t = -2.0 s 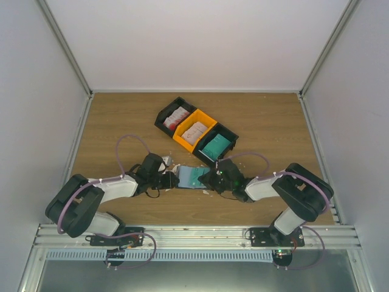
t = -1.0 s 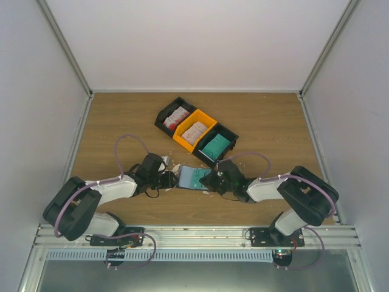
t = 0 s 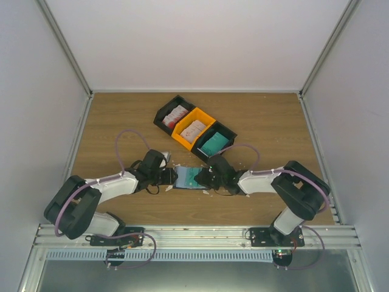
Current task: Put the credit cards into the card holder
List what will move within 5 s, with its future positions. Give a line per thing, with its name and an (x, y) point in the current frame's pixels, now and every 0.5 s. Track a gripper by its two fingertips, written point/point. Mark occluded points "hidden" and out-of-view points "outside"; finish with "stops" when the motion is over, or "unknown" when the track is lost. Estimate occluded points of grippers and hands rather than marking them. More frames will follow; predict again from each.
robot's left gripper: (171, 176)/(177, 176) (172, 178)/(177, 177) (171, 177)/(177, 177) (175, 178)/(180, 177) (177, 178)/(180, 178) (177, 178)/(180, 178) (177, 173)/(181, 173) (179, 175)/(183, 174) (179, 176)/(184, 175) (180, 177)/(184, 177) (183, 178)/(186, 178)
robot's right gripper: (195, 178)/(197, 179) (192, 176)/(196, 177) (193, 173)/(202, 173) (191, 173)/(199, 172) (188, 175)/(196, 174) (188, 173)/(196, 172) (198, 169)/(204, 168) (194, 178)/(197, 178) stops

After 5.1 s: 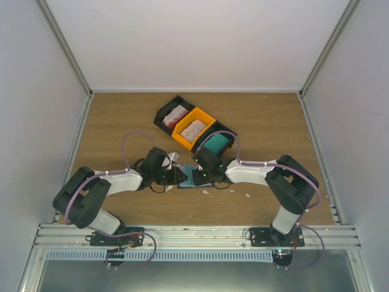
teal credit card: (189, 175) (193, 174) (197, 173) (201, 174) (203, 174) stops
robot's left gripper: (184, 178)/(187, 178) (187, 178)/(190, 178) (189, 179)/(194, 179) (192, 177)/(197, 176) (193, 177)/(199, 177) (194, 178)/(198, 178) (186, 174)/(191, 174) (171, 160)/(183, 160) (161, 150)/(180, 149) (159, 158)/(177, 155) (160, 157)/(177, 154)
robot's right gripper: (195, 178)/(196, 178) (196, 175)/(201, 174) (200, 172)/(207, 171) (200, 171)/(209, 170) (199, 172)/(209, 171) (198, 173)/(208, 172) (197, 177)/(202, 176) (196, 151)/(207, 149) (199, 142)/(213, 135) (196, 156)/(208, 147) (196, 159)/(205, 152)

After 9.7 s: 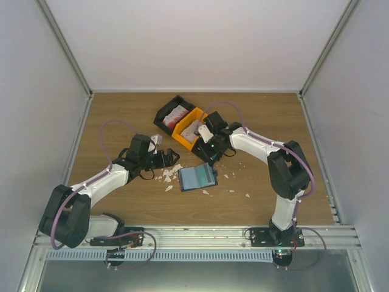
teal credit card: hidden hidden hidden hidden hidden hidden hidden hidden hidden (208, 149) (211, 139)
teal credit card: hidden hidden hidden (208, 153) (208, 153) (208, 153) (207, 154) (206, 154) (206, 153) (209, 148) (213, 138)
robot's left gripper: (163, 160)/(179, 156) (163, 159)/(179, 156) (163, 160)/(179, 156) (163, 160)/(179, 156) (163, 160)/(179, 156) (163, 160)/(179, 156) (163, 160)/(179, 156) (164, 160)/(179, 156) (165, 160)/(180, 156) (168, 158)/(182, 154) (174, 155)/(187, 151)
robot's right gripper: (201, 154)/(205, 151) (198, 159)/(206, 152) (198, 159)/(203, 154) (198, 157)/(202, 153) (199, 156)/(202, 153) (199, 156)/(202, 153) (200, 155)/(202, 153) (201, 154)/(202, 153) (204, 150)/(205, 150) (211, 141)/(212, 140) (211, 138)/(211, 137)

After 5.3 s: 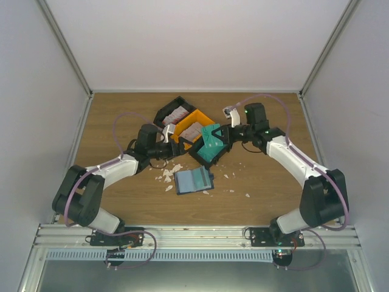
teal credit card: (210, 136) (204, 141) (204, 145) (193, 147) (186, 175) (186, 178) (188, 180) (187, 182) (185, 186) (185, 186) (186, 183)
teal credit card: (214, 135) (213, 140) (217, 143) (222, 144) (210, 165) (210, 174) (211, 178) (210, 185) (215, 180) (219, 170) (217, 166)
robot's left gripper: (184, 150)/(195, 146) (199, 143)/(202, 142) (199, 145)/(199, 145) (189, 148)/(189, 148) (182, 179)/(182, 179) (183, 179)/(184, 179) (185, 180)/(186, 180) (183, 185)/(184, 185) (181, 187)/(182, 187) (182, 187)/(182, 187) (183, 184)/(183, 183)
robot's right gripper: (212, 133)/(213, 133) (209, 137)/(209, 137) (214, 140)/(214, 140) (220, 141)/(220, 140) (203, 167)/(203, 166) (205, 175)/(205, 175) (207, 176)/(208, 176) (205, 187)/(206, 187) (211, 177)/(212, 177) (218, 167)/(218, 167) (213, 157)/(214, 157)

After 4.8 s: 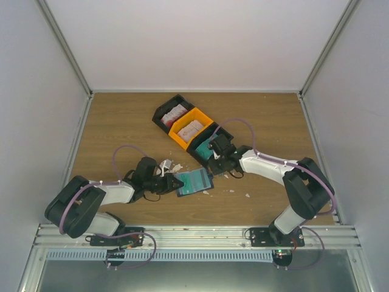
teal credit card: (185, 184) (188, 181) (189, 180) (190, 180) (191, 180) (192, 179) (193, 180) (192, 179) (191, 179) (191, 180) (195, 179)
teal credit card: (218, 167) (216, 165) (214, 167) (212, 171) (210, 174) stops
orange bin with pale cards: (191, 128) (188, 123) stops
black bin with teal cards: (210, 144) (207, 138) stops
robot's left gripper: (183, 184)/(183, 184) (184, 182)/(185, 182) (186, 180)/(186, 180) (185, 182)/(186, 182) (187, 182)/(187, 181) (187, 180)/(188, 180) (190, 182)/(190, 181) (187, 180)/(188, 180) (184, 178)/(184, 178) (188, 181)/(188, 181) (192, 181)/(193, 181)
robot's right gripper: (215, 165)/(216, 164) (212, 159)/(213, 158) (203, 168)/(204, 168) (206, 175)/(207, 175) stops

